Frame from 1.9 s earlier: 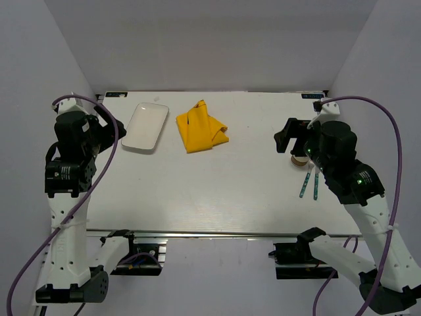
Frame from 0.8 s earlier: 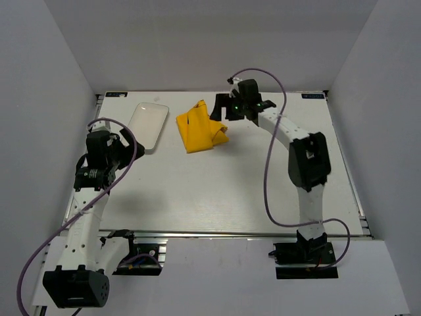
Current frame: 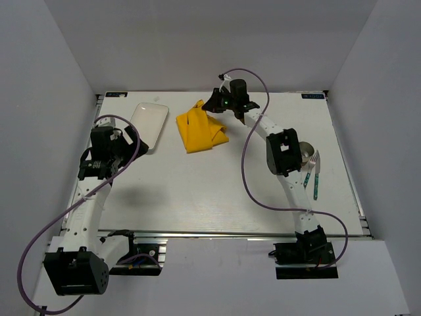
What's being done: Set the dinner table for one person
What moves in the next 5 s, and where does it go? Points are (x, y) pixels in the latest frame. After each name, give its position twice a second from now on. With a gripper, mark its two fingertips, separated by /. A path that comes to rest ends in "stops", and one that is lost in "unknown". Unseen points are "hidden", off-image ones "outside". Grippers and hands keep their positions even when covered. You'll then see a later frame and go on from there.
yellow Pikachu placemat: (200, 129) (211, 108) (206, 133) (201, 151) (201, 151) (201, 151) (204, 152) (206, 155) (207, 155) (211, 154) (213, 134)
robot's left gripper: (129, 156)/(147, 146) (130, 157)/(148, 146) (131, 155)/(149, 145) (131, 163)/(147, 149) (93, 175)/(107, 153) (98, 176)/(113, 156) (115, 164)/(131, 148) (151, 158)/(163, 145) (167, 150)/(177, 141) (175, 148)/(175, 148) (175, 121)/(175, 121)
robot's right gripper: (203, 107)/(203, 107) (214, 100)/(214, 100) (216, 205)/(224, 197) (192, 157)/(208, 149) (158, 174)/(170, 159) (165, 163)/(165, 163) (179, 151)/(179, 151) (221, 159)/(221, 159) (231, 159)/(231, 159) (238, 156)/(238, 156) (250, 134)/(250, 134)

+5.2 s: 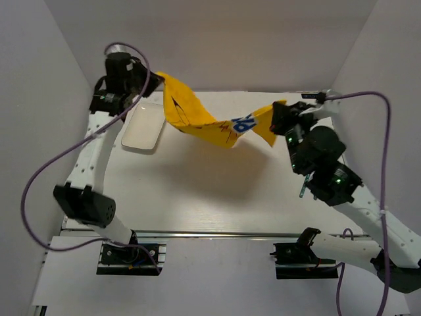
yellow Pikachu placemat: (213, 122) (201, 119) (218, 89) (214, 111) (220, 142) (221, 143) (225, 144) (230, 146) (225, 149) (221, 150) (219, 151)
robot's left gripper: (162, 78)/(162, 78) (154, 53)/(154, 53) (153, 35)/(153, 35) (157, 124)/(158, 123) (150, 141)/(161, 125) (179, 150)/(194, 139) (188, 153)/(203, 143) (188, 158)/(203, 146) (182, 163)/(196, 150) (177, 163)/(191, 150) (174, 163)/(189, 151)
robot's right gripper: (275, 102)/(275, 102) (270, 68)/(270, 68) (288, 39)/(288, 39) (283, 121)/(284, 121) (262, 116)/(280, 121) (239, 144)/(256, 146) (250, 145)/(268, 148) (252, 148)/(270, 151) (246, 148)/(263, 150) (241, 149)/(259, 152) (240, 150)/(258, 153)

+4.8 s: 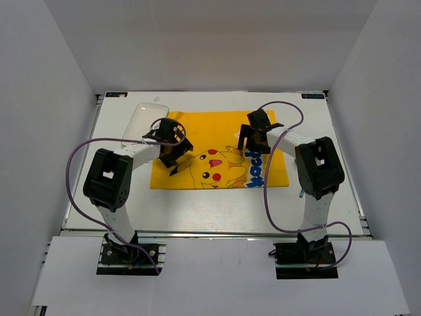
white rectangular plate: (145, 126) (145, 126) (145, 126) (145, 126) (145, 126) (146, 125) (148, 120) (155, 105) (174, 103) (216, 135) (220, 142)
robot's left gripper: (176, 162)/(190, 150) (172, 164)/(188, 152) (161, 145)/(176, 132) (124, 150)/(132, 131) (128, 161)/(133, 141) (134, 152)/(138, 136) (134, 141)/(134, 141) (124, 139)/(124, 139) (152, 111)/(152, 111) (191, 135)/(191, 135) (195, 140)/(195, 140)
robot's right gripper: (241, 150)/(258, 153) (240, 150)/(258, 153) (235, 130)/(253, 133) (231, 146)/(244, 141) (236, 151)/(247, 144) (238, 156)/(248, 148) (237, 156)/(248, 148) (235, 159)/(246, 152) (240, 157)/(255, 153) (256, 144)/(274, 143) (258, 147)/(277, 145)

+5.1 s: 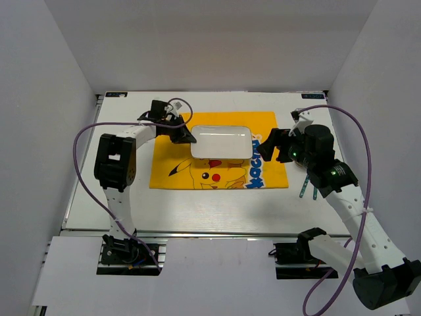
metal cup: (305, 154) (305, 154) (305, 154) hidden hidden (305, 154) (304, 154) (301, 144) (271, 113) (266, 117) (266, 117)
robot's left gripper: (196, 141)/(196, 141) (196, 146)/(196, 146) (194, 146)/(194, 146) (193, 144)/(195, 143) (188, 146)/(195, 142) (167, 138)/(183, 129) (143, 154)/(162, 145) (146, 158)/(166, 151) (140, 156)/(160, 147) stops
robot's right gripper: (258, 147)/(276, 146) (256, 149)/(275, 148) (255, 150)/(273, 148) (253, 151)/(271, 149) (253, 151)/(271, 149) (261, 142)/(280, 145) (287, 140)/(305, 147) (298, 146)/(298, 146) (262, 109)/(262, 109) (259, 113)/(260, 113) (248, 108)/(267, 107)

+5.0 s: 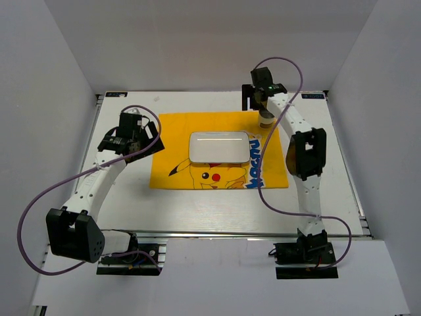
knife with teal handle: hidden (316, 175) (316, 175) (316, 175) (317, 175) (319, 172) (324, 158) (277, 156) (268, 157) stops
robot's left gripper: (142, 155)/(162, 147) (136, 162)/(156, 152) (133, 172)/(154, 163) (136, 172)/(156, 164) (139, 173)/(159, 165) (141, 172)/(161, 164) (142, 172)/(162, 165) (145, 171)/(165, 164) stops
robot's right gripper: (247, 108)/(266, 108) (278, 130)/(298, 134) (303, 166)/(321, 177) (311, 182)/(324, 192) (313, 181)/(322, 187) (315, 180)/(317, 181) (320, 163)/(322, 165) (270, 162)/(271, 162) (267, 164)/(269, 165) (260, 160)/(278, 162) (296, 167)/(314, 175)

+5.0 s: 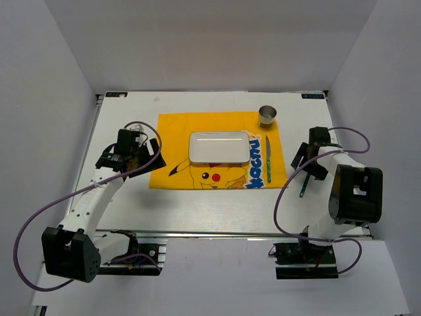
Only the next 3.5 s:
fork with teal handle: (309, 175) (292, 157) (202, 139) (172, 153) stops
robot's left gripper: (145, 170)/(165, 164) (145, 170)/(165, 164) (117, 172)/(136, 157) (110, 172)/(128, 156) (113, 170)/(131, 155) (114, 170)/(133, 155) (114, 169)/(133, 155) (101, 142)/(125, 130)
robot's right gripper: (297, 169)/(315, 177) (305, 174)/(305, 174) (203, 138)/(205, 139) (170, 154)/(172, 154) (172, 156)/(173, 156) (167, 155)/(175, 157) (163, 142)/(182, 143) (261, 142)/(287, 142)

